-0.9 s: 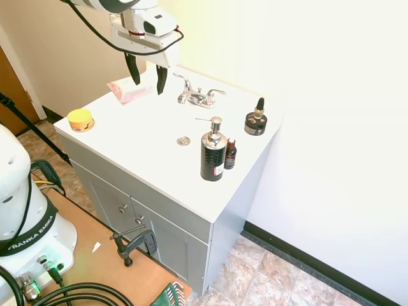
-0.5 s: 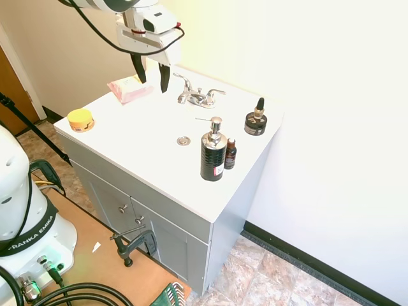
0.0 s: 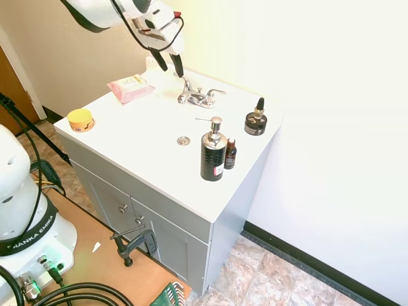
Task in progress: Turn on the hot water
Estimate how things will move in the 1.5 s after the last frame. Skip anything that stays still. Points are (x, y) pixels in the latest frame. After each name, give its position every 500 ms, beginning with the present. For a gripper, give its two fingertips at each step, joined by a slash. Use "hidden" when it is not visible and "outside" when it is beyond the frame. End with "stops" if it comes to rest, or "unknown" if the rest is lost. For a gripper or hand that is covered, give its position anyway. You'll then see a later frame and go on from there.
robot gripper with black fingers: (165, 71)/(181, 77) (175, 68)/(189, 74) (178, 75)/(193, 79) (179, 81)/(194, 84)

